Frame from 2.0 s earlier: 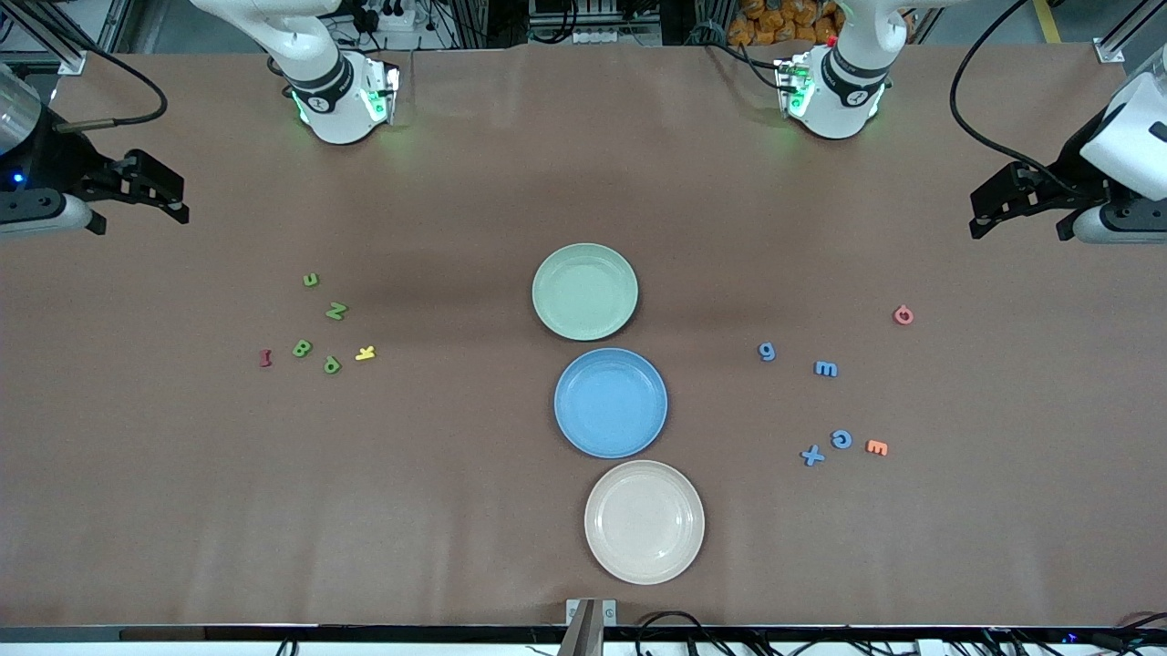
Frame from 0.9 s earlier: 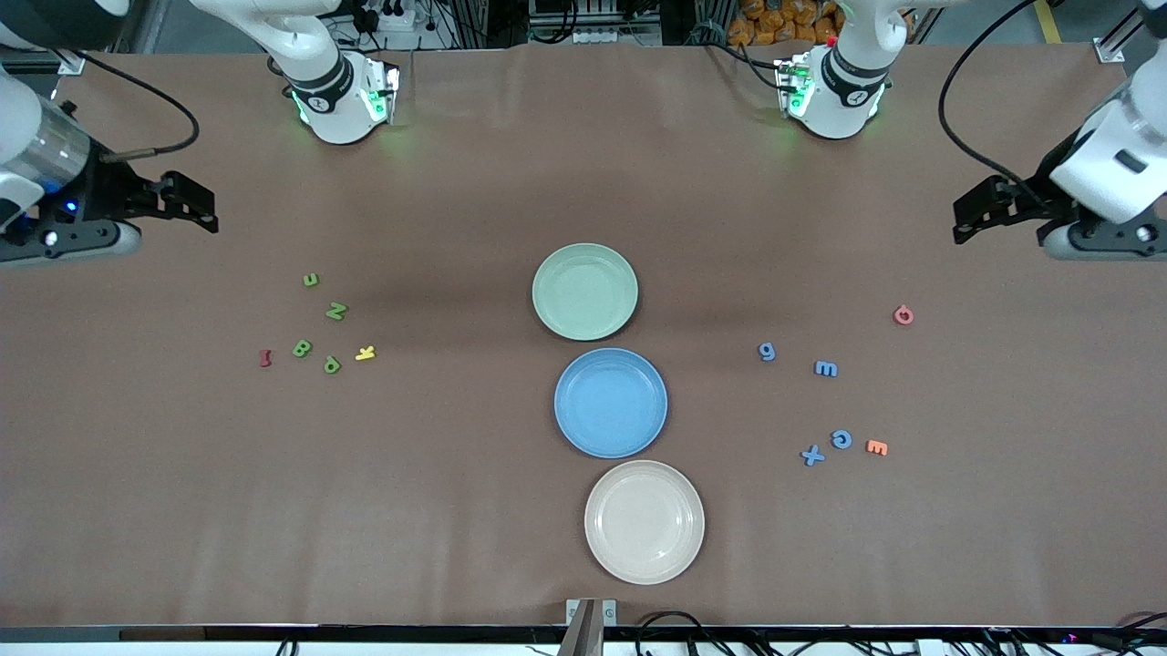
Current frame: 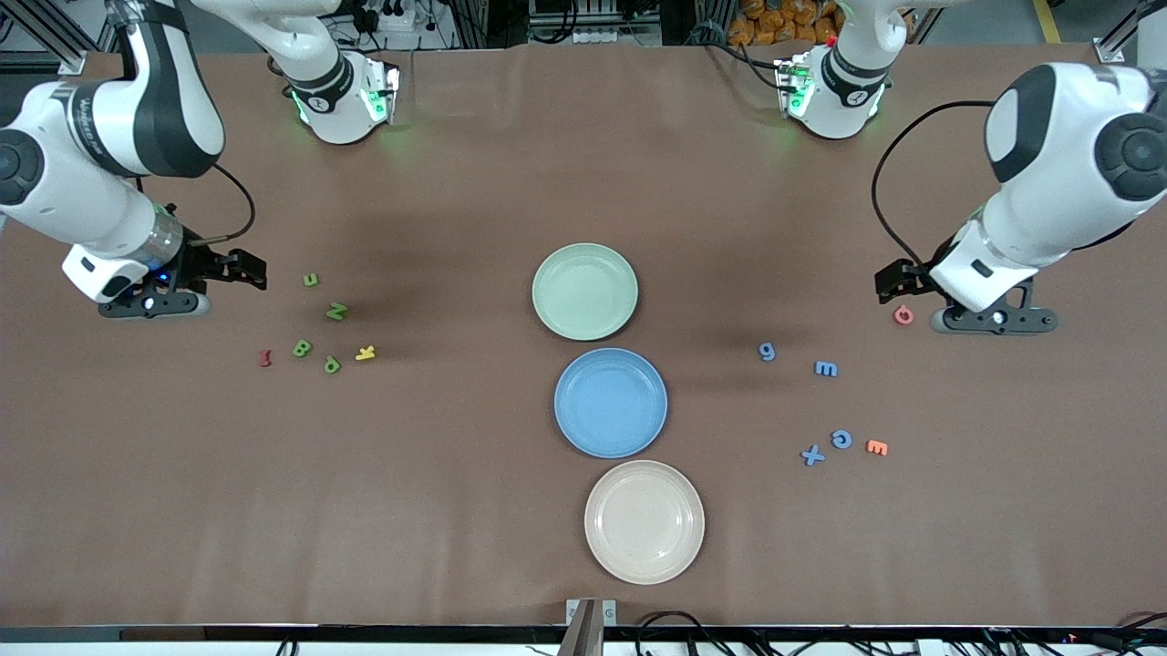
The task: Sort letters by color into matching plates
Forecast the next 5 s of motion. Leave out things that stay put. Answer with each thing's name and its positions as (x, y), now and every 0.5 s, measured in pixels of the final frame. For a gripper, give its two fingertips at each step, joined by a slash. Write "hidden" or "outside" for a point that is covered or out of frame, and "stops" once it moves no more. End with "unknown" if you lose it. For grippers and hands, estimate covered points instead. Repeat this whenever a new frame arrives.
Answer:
robot's left gripper: (883, 299)/(945, 301) (854, 333)/(910, 333) (857, 374)/(911, 372) (851, 399)/(904, 397) (838, 423)/(887, 421) (832, 432)/(881, 428) (826, 434)/(874, 430) (818, 434)/(865, 430) (815, 435)/(861, 431) (817, 441)/(864, 437) (819, 445)/(866, 440)
robot's right gripper: (207, 289)/(262, 284) (224, 292)/(276, 294) (247, 305)/(296, 309) (265, 314)/(312, 321) (280, 317)/(321, 325) (296, 316)/(330, 324) (307, 311)/(339, 322) (316, 307)/(344, 318) (320, 309)/(345, 319) stops

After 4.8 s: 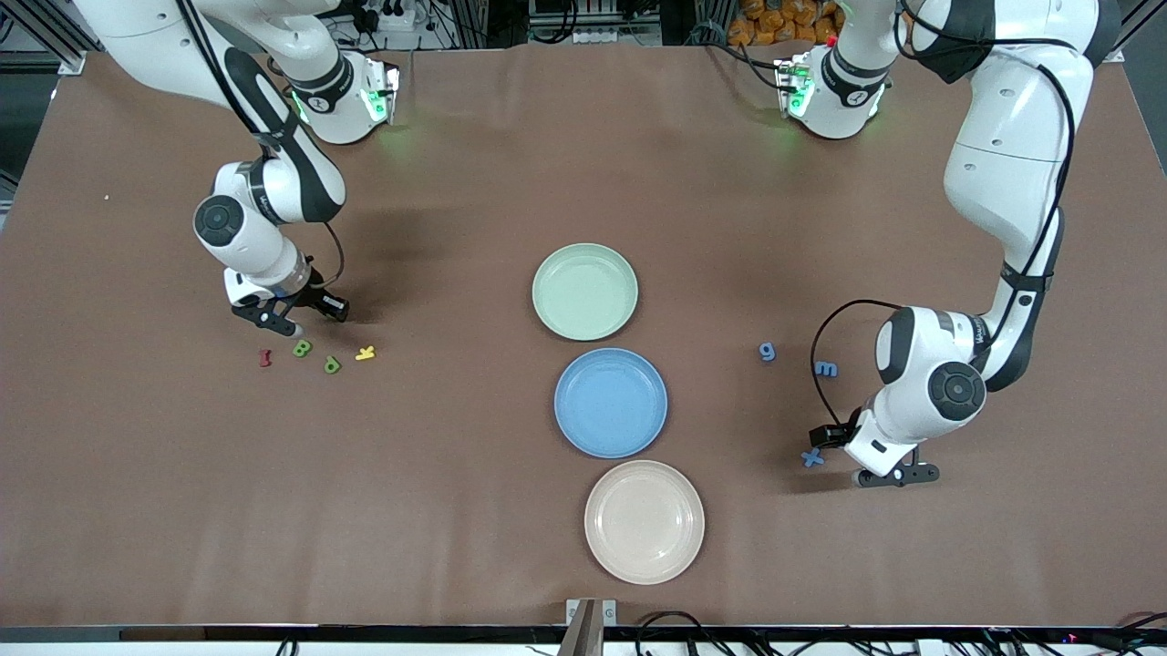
green letter N: (336, 312) (336, 312) hidden hidden hidden hidden hidden hidden hidden (558, 292) (557, 297)
robot's left gripper: (819, 445)/(866, 440) (820, 445)/(865, 440) (835, 449)/(855, 446) (832, 448)/(852, 445) (830, 445)/(848, 443) (814, 440)/(832, 437) (756, 421)/(773, 416) (692, 392)/(709, 385) (647, 377)/(664, 370) (634, 381)/(652, 373) (640, 398)/(683, 377)
robot's right gripper: (328, 311)/(342, 317) (328, 310)/(342, 315) (329, 308)/(343, 314) (342, 310)/(356, 316) (374, 310)/(387, 318) (412, 302)/(425, 310) (452, 289)/(467, 295) (495, 282)/(509, 288) (526, 284)/(540, 290) (540, 292)/(554, 299) (543, 293)/(559, 301)

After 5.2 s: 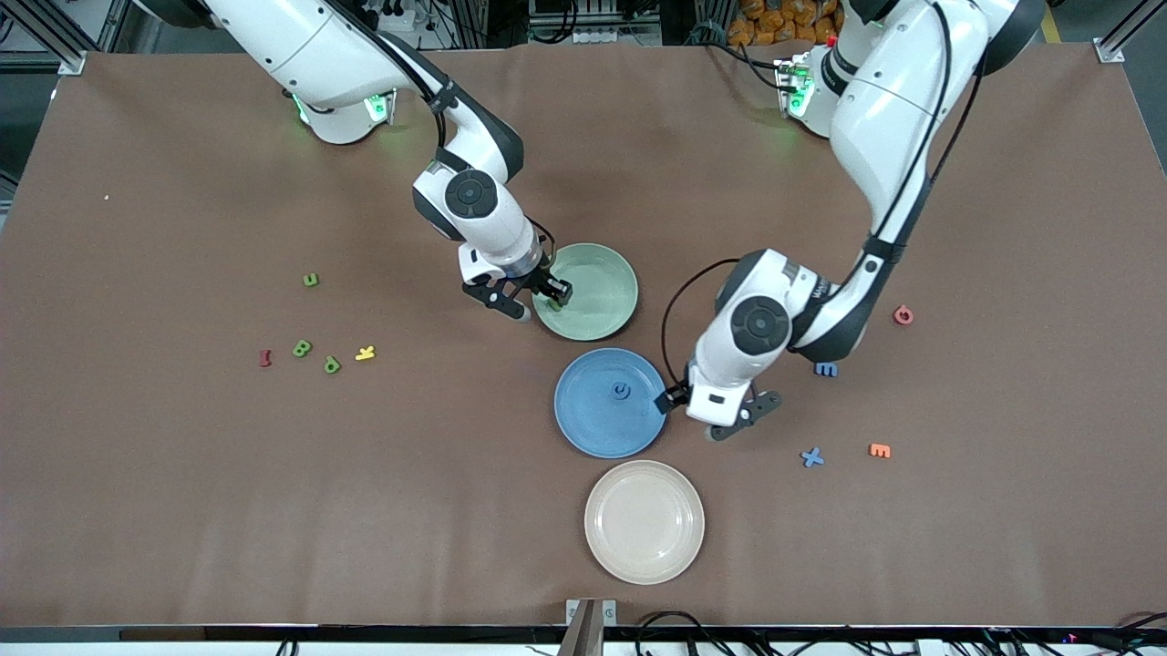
robot's left gripper: (666, 405)/(707, 381) (719, 391)/(758, 364) (727, 362)/(766, 337) (740, 358)/(779, 336) (747, 362)/(785, 340) (750, 363)/(788, 341) (748, 363)/(786, 340) (755, 360)/(773, 350) (758, 359)/(769, 352) (740, 369)/(750, 362) (689, 375)/(699, 367)
robot's right gripper: (539, 291)/(562, 302) (519, 296)/(551, 314) (466, 309)/(498, 331) (395, 324)/(427, 349) (330, 330)/(358, 357) (313, 332)/(340, 357) (315, 350)/(343, 371) (317, 352)/(344, 371) (322, 348)/(348, 366) (321, 350)/(346, 369) (314, 354)/(337, 371)

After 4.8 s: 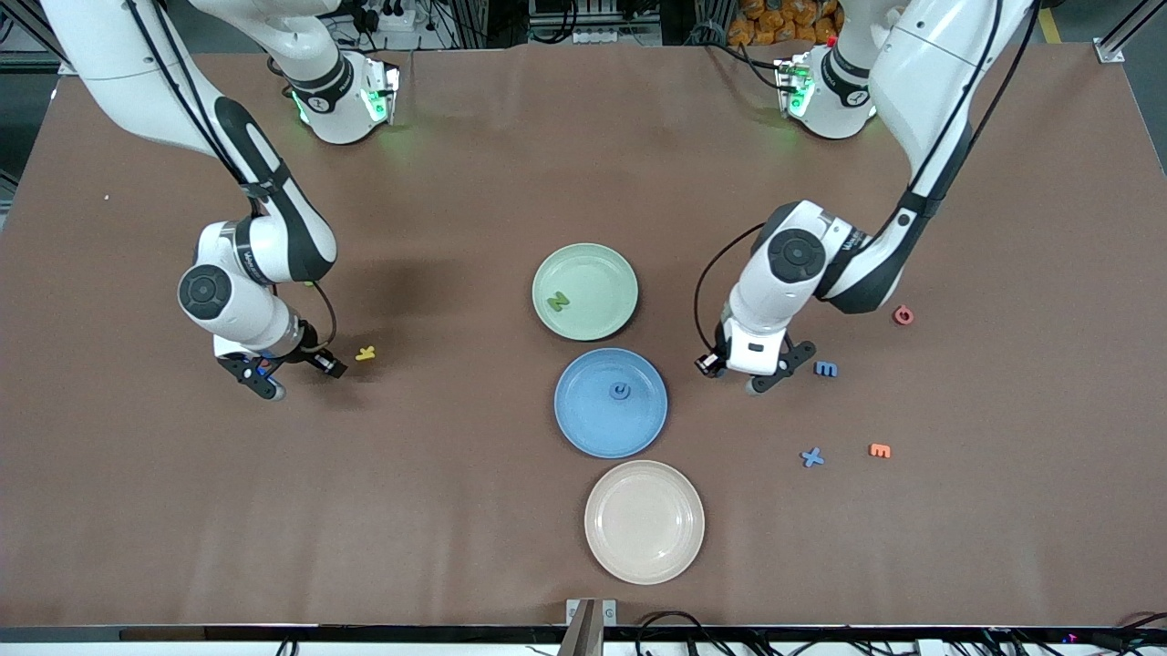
robot's left gripper: (710, 373)/(720, 366) (652, 376)/(662, 367) (625, 378)/(634, 369) (628, 394)/(653, 371) (679, 423)/(717, 398) (749, 437)/(795, 426) (784, 434)/(833, 434) (790, 446)/(839, 450) (799, 453)/(848, 457) (794, 446)/(841, 447) (798, 448)/(844, 440)
robot's right gripper: (317, 353)/(340, 370) (315, 355)/(337, 372) (317, 358)/(338, 373) (323, 361)/(340, 373) (326, 364)/(337, 372) (327, 365)/(338, 373) (320, 366)/(332, 375) (340, 363)/(353, 371) (391, 352)/(404, 359) (460, 322)/(474, 328) (521, 294)/(535, 301)

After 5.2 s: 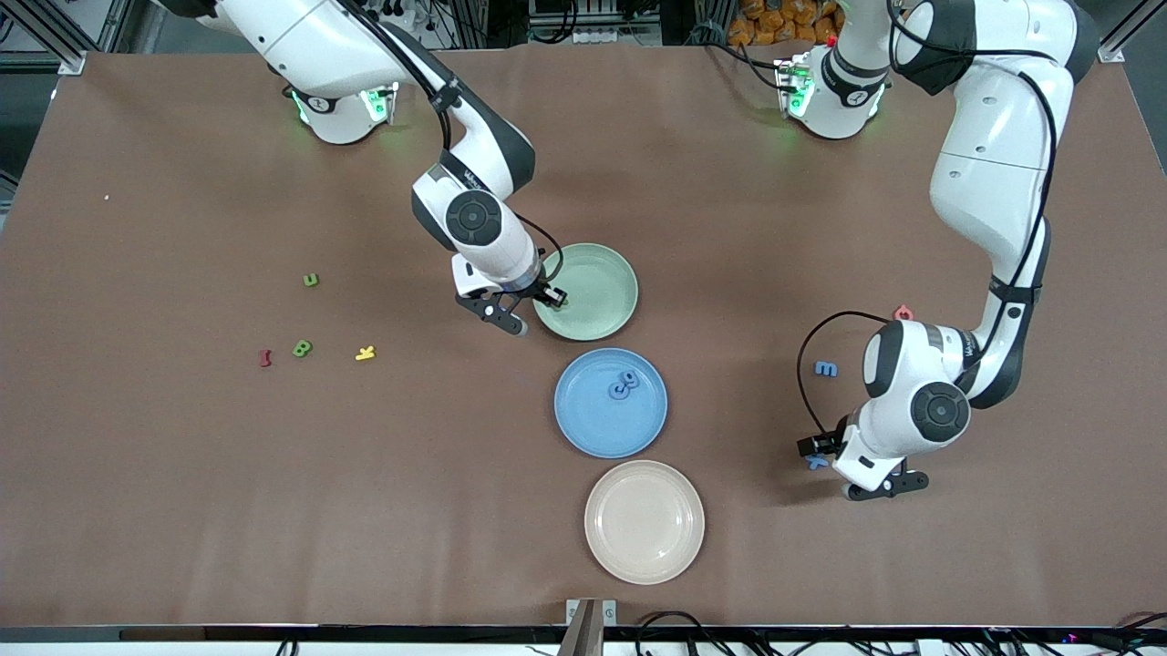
robot's left gripper: (808, 450)/(854, 441) (804, 456)/(849, 444) (795, 464)/(837, 444) (805, 468)/(843, 442) (805, 472)/(843, 445) (809, 471)/(836, 453) (815, 468)/(830, 458) (794, 460)/(809, 451) (756, 422)/(773, 414) (689, 388)/(706, 380) (622, 372)/(638, 363)
robot's right gripper: (535, 294)/(548, 301) (545, 300)/(558, 307) (543, 291)/(571, 311) (527, 290)/(563, 318) (458, 289)/(497, 319) (355, 307)/(399, 330) (292, 313)/(334, 332) (276, 336)/(311, 354) (278, 347)/(312, 363) stops

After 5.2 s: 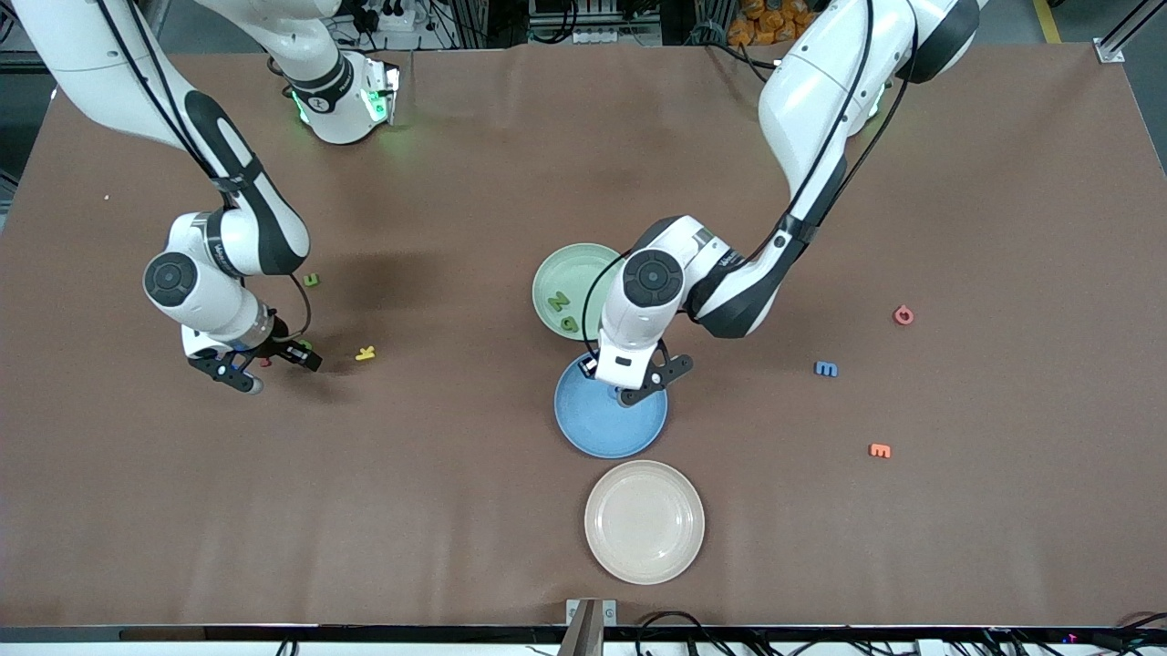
robot's left gripper: (603, 372)/(618, 363) (594, 387)/(620, 371) (605, 394)/(647, 370) (692, 412)/(728, 378) (734, 405)/(768, 370) (789, 397)/(811, 355) (813, 402)/(826, 358) (816, 399)/(829, 357) (836, 408)/(844, 363) stops
robot's right gripper: (286, 352)/(314, 366) (288, 352)/(314, 365) (287, 353)/(312, 364) (290, 350)/(314, 360) (297, 350)/(310, 356) (291, 351)/(302, 356) (303, 342)/(314, 346) (373, 320)/(384, 327) (445, 292)/(456, 299) (517, 264)/(528, 271) (556, 271)/(566, 278)

